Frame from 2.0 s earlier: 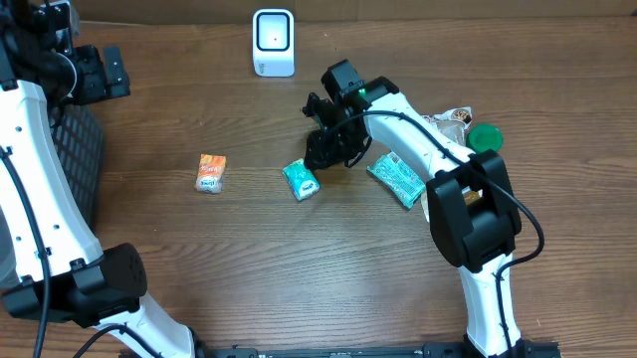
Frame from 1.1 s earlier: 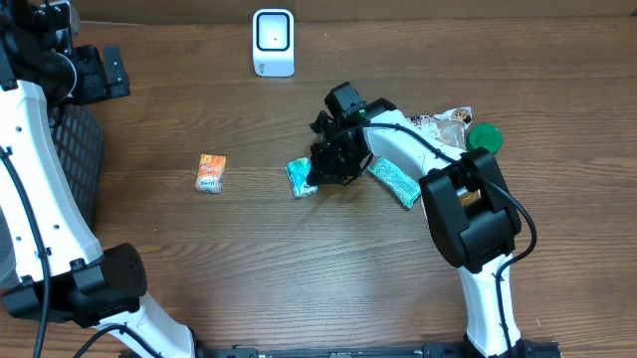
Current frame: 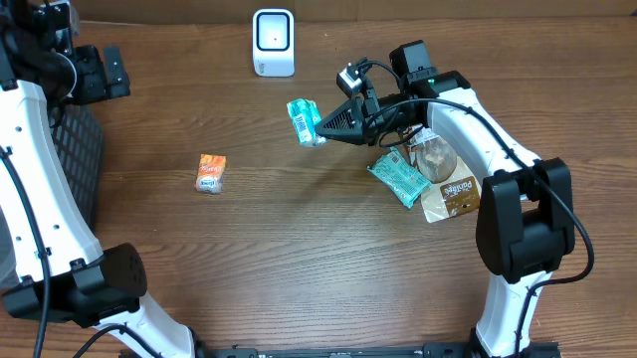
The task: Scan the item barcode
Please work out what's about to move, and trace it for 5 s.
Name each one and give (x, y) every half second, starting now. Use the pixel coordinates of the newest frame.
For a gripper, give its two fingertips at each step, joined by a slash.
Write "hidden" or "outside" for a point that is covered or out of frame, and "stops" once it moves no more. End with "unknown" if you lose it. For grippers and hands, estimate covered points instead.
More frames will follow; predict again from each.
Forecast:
small teal tissue pack: (306, 122) (306, 122) (325, 126) (340, 63) hidden (277, 20) (270, 22) (302, 44) (334, 66) (366, 87) (409, 156)
robot's right gripper: (318, 133)/(318, 133) (318, 133)/(318, 133) (332, 149)/(332, 149) (354, 22)/(354, 22) outside (285, 27)/(285, 27) (278, 28)/(279, 27) (279, 29)/(279, 29) (309, 11)/(310, 10) (382, 99)/(382, 99) (418, 157)/(418, 157)

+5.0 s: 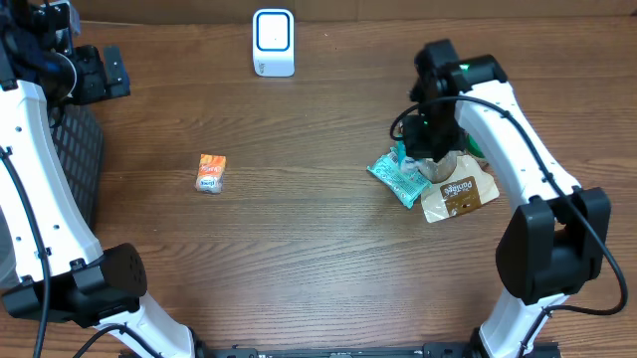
small teal tissue pack: (409, 156) (424, 166) (423, 163) hidden (423, 163) (423, 163) (423, 163) (423, 163) (423, 163) (423, 163) hidden
small orange tissue pack: (211, 173) (211, 173) (211, 173) (211, 173) (211, 173) (211, 173) (216, 173) (280, 193) (285, 194) (278, 182) (282, 177)
robot's right gripper: (418, 157)/(418, 157) (413, 157)/(440, 158) (368, 128)/(399, 129) (241, 130)/(271, 124) (218, 154)/(233, 154) (210, 181)/(223, 181) (226, 181)/(226, 181) (269, 196)/(288, 182) (262, 200)/(267, 197) (295, 201)/(297, 201) (303, 151)/(309, 151)

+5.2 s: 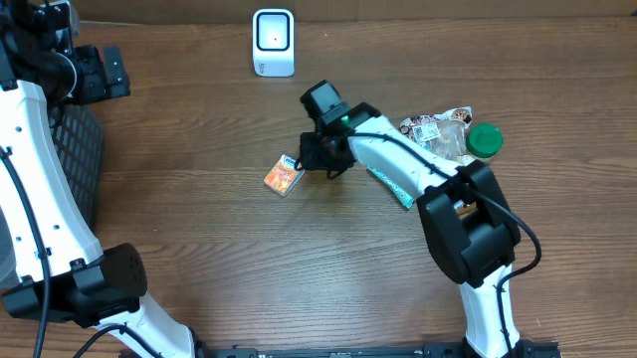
small orange tissue pack: (284, 175) (283, 175) (276, 178) (268, 181) (268, 182) hidden hidden hidden (281, 173) stops
robot's right gripper: (306, 163)/(318, 163) (310, 162)/(310, 162) (309, 167)/(309, 167) (283, 162)/(284, 162) (274, 171)/(275, 171) (231, 188)/(231, 188) (250, 195)/(250, 195) (270, 188)/(270, 188) (288, 163)/(305, 160) (288, 181)/(301, 178) (287, 182)/(288, 181)

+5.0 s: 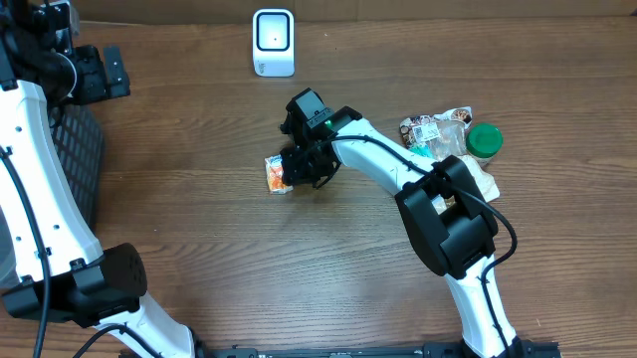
small orange tissue pack: (279, 173) (263, 157) (287, 87) (295, 76) (288, 88) (292, 91) (287, 61) (283, 30) (283, 26) (286, 28) (337, 73)
robot's right gripper: (287, 182)/(288, 181) (273, 160)/(273, 160) (300, 101)/(300, 101) (313, 88)/(313, 88) (289, 118)/(289, 118) (310, 44)/(310, 44) (277, 11)/(277, 10) (290, 29)/(290, 29) (290, 30)/(290, 30) (299, 36)/(299, 36) (350, 39)/(350, 39)

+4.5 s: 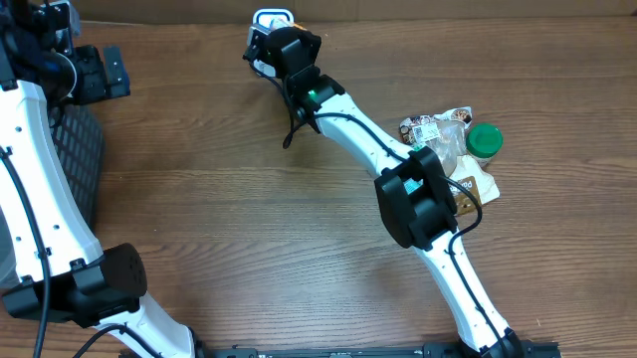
small orange tissue pack: (286, 28) (337, 73) (388, 119) (417, 140) (431, 145) (440, 147) stops
robot's right gripper: (299, 36)/(299, 36) (350, 39)/(350, 39) (402, 123)/(402, 123) (440, 150)/(449, 151) (435, 144)/(459, 146) (445, 148)/(502, 153) (452, 185)/(510, 187) (465, 148)/(528, 147) (456, 169)/(514, 161) (443, 198)/(495, 189) (439, 206)/(490, 197)

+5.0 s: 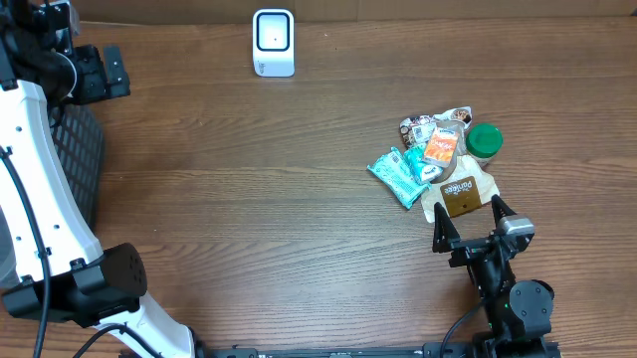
robot's left gripper: (69, 96)/(129, 82) (68, 96)/(128, 82) (68, 96)/(128, 82) (84, 88)/(146, 77) (154, 84)/(228, 101) (136, 81)/(217, 104) (183, 120)/(246, 138) (181, 186)/(236, 199) (185, 199)/(239, 214) (182, 203)/(235, 216) (182, 203)/(235, 216)

